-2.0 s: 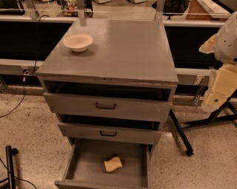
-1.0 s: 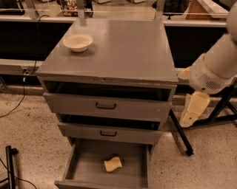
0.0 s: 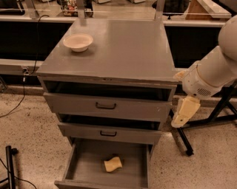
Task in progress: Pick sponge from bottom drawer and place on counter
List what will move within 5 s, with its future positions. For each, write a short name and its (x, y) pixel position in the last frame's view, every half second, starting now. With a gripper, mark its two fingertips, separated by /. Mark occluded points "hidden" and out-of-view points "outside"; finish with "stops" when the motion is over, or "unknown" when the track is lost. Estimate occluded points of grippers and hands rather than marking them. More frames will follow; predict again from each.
robot gripper: (174, 77)/(174, 125) (162, 90)/(160, 137) (154, 101)/(149, 147) (150, 108)/(145, 152) (148, 108)/(144, 151) (147, 123)/(143, 163) (147, 137)/(142, 176) (149, 139)/(141, 177) (142, 140)/(137, 177) (131, 142)/(128, 178) (124, 148)/(122, 183)

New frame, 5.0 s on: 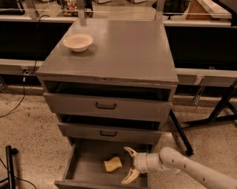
robot gripper: (124, 148)/(122, 183) (124, 147)/(120, 180) (124, 147)/(118, 178) (123, 146)/(116, 176) (122, 147)/(114, 176) (123, 148)/(114, 176) (123, 149)/(113, 175) (124, 152)/(115, 174) (121, 154)/(115, 169) (119, 157)/(117, 164) (118, 159)/(118, 164)

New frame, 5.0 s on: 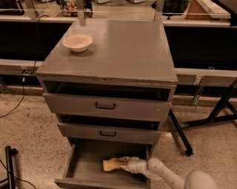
yellow sponge: (111, 165) (109, 168) (108, 168) (108, 168) (108, 168) (108, 168) (108, 168) (108, 168) (108, 167) (107, 168) (108, 171)
robot gripper: (118, 159)/(118, 164) (115, 162)/(114, 166) (113, 163)/(113, 167) (113, 161)/(112, 168) (115, 157)/(111, 173) (117, 153)/(110, 177) (116, 154)/(109, 176) (113, 158)/(110, 173) (113, 159)/(110, 173) (111, 159)/(109, 173) (111, 162)/(111, 175)

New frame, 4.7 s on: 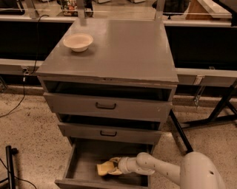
yellow sponge: (106, 168) (109, 172) (115, 174) (115, 177) (116, 177) (119, 175) (123, 172) (126, 169) (127, 165) (132, 148) (136, 126)
robot gripper: (110, 160)/(108, 173) (112, 163)/(113, 176) (118, 165)/(120, 178) (117, 167)/(119, 180) (119, 167)/(120, 180) (122, 166)/(123, 180) (126, 162)/(127, 177) (130, 158)/(130, 174) (131, 154)/(131, 169) (135, 137)/(136, 153) (140, 114)/(142, 130)

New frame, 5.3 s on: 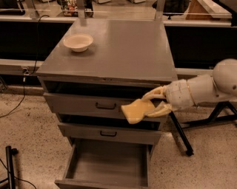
yellow sponge: (138, 111) (136, 86) (135, 78) (136, 74) (141, 63) (143, 54) (139, 50) (136, 53) (133, 56) stops
robot gripper: (142, 99)/(144, 114) (141, 74)/(143, 89) (139, 65)/(141, 80) (141, 62)/(142, 77) (147, 54)/(144, 67) (149, 47)/(145, 58) (146, 44)/(141, 52) (143, 47)/(138, 55) (140, 50)/(135, 58) (142, 46)/(135, 61) (146, 39)/(137, 66)

